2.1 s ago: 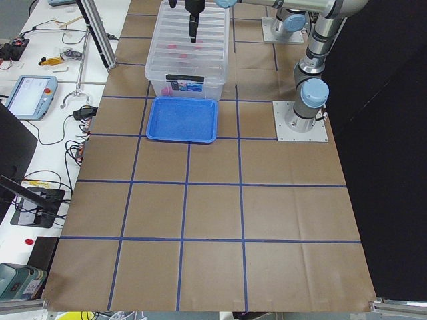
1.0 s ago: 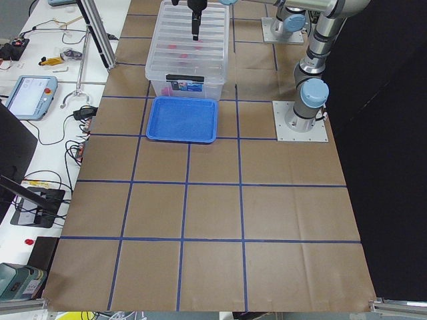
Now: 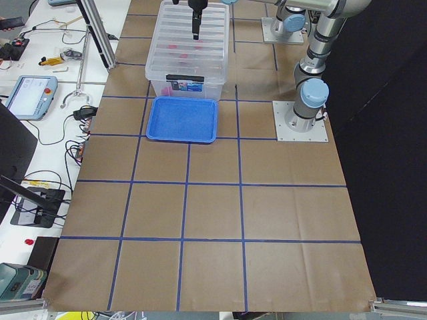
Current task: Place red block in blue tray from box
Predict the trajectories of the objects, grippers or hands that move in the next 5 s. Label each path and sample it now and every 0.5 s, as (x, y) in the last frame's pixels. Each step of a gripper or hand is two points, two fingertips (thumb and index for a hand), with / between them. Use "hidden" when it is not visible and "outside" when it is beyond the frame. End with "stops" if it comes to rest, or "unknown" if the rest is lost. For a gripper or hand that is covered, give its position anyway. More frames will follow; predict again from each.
clear ribbed plastic lid: (191, 39) (191, 39) (191, 39) (191, 38) (191, 37) (191, 35) (192, 32) (192, 27) (192, 24) (193, 21) (193, 18)
black phone: (11, 23) (22, 17) (28, 16) (33, 16) (37, 15) stops
human hand: (5, 29)/(4, 19) (17, 22)/(11, 13) (15, 30)/(13, 23) (12, 38)/(14, 33) (9, 45)/(15, 41) stops
robot's right gripper: outside outside outside outside (204, 5)/outside (205, 7)/outside (204, 4)/outside (204, 0)/outside outside outside outside

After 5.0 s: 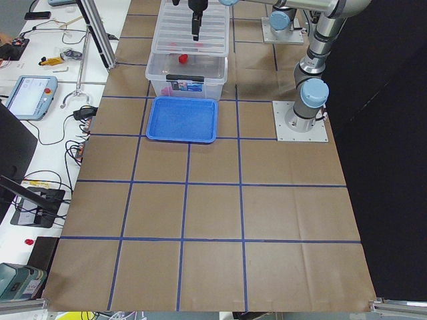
robot's left gripper: (196, 41)/(199, 28) (194, 42)/(202, 30) (191, 42)/(204, 32) (187, 42)/(206, 38) (186, 45)/(205, 45) (184, 56)/(202, 57) (185, 67)/(201, 68) (185, 75)/(201, 76) (187, 80)/(200, 81) (189, 79)/(196, 80) (191, 66)/(197, 67)

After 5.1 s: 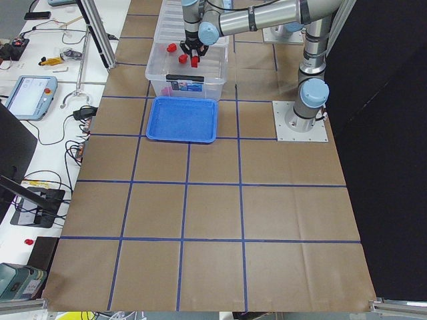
red block: (194, 61) (193, 71) (191, 81) (190, 96) (189, 110) (188, 117) stops
robot's left gripper: (193, 61)/(199, 62) (193, 63)/(200, 63) (189, 82)/(196, 83) (186, 100)/(192, 101) (187, 112)/(193, 113) (185, 114)/(195, 115) (181, 106)/(198, 108) (189, 84)/(207, 80) (190, 54)/(208, 46) (199, 42)/(210, 31) (201, 41)/(206, 27)

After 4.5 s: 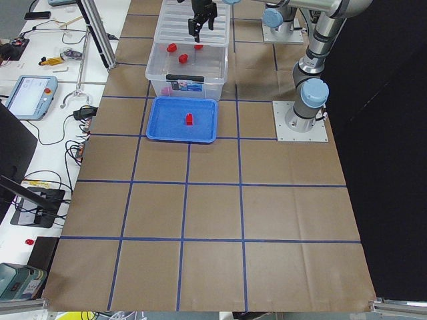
clear ribbed plastic lid: (194, 11) (194, 11) (194, 11) (194, 13) (193, 15) (193, 20) (192, 24) (192, 29) (191, 33) (191, 37) (191, 37)
robot's left gripper: (198, 43)/(210, 31) (201, 41)/(206, 28) (202, 40)/(205, 26) stops
robot's right gripper: outside outside outside outside outside outside outside outside (203, 1)/outside (203, 3)/outside outside

